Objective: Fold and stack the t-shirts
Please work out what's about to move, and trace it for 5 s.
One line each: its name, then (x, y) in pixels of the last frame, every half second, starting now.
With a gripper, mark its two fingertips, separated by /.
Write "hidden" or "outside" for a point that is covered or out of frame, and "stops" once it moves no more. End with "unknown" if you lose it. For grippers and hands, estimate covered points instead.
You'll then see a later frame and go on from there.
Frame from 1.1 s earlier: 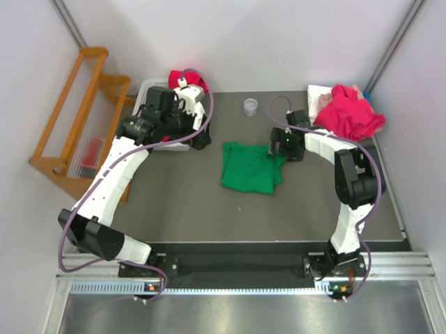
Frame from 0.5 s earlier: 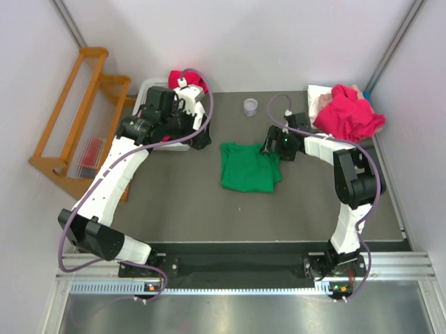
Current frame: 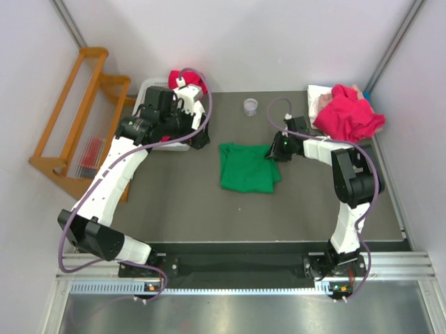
green t-shirt: (249, 168) (246, 158) (260, 126) (308, 102) (326, 104) (343, 106) (344, 106) (344, 107) (343, 109) stops
robot's left gripper: (188, 130)/(209, 140) (178, 143)/(199, 150) (174, 143)/(195, 150) (167, 146)/(189, 152) (169, 148)/(191, 154) (168, 148)/(190, 154) (168, 149)/(190, 155) (168, 149)/(189, 155) (165, 148)/(187, 153) stops
robot's right gripper: (266, 158)/(269, 159) (264, 160)/(265, 160) (256, 88)/(256, 89) (336, 82)/(337, 82) (358, 88)/(359, 89) (371, 95)/(386, 107) (368, 103)/(387, 117) (352, 76)/(372, 92) (334, 100)/(352, 113) (331, 110)/(349, 123) (336, 97)/(354, 110)

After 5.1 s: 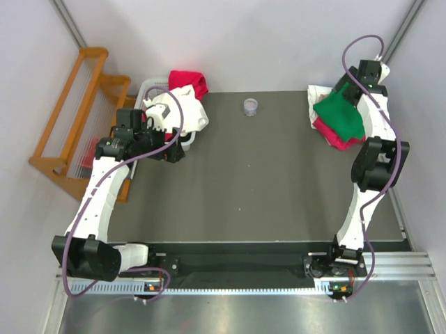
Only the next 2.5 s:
green t-shirt: (342, 111) (344, 111) (346, 112) (349, 112) (350, 111) (352, 110)
robot's left gripper: (162, 149)/(184, 154) (159, 151)/(181, 155) (157, 151)/(179, 155) (156, 148)/(178, 152) (152, 146)/(176, 150) (145, 151)/(169, 154)
robot's right gripper: (337, 92)/(356, 106) (341, 93)/(358, 106) (342, 98)/(358, 111) (340, 100)/(357, 113) (281, 79)/(304, 83) (274, 144)/(296, 143)

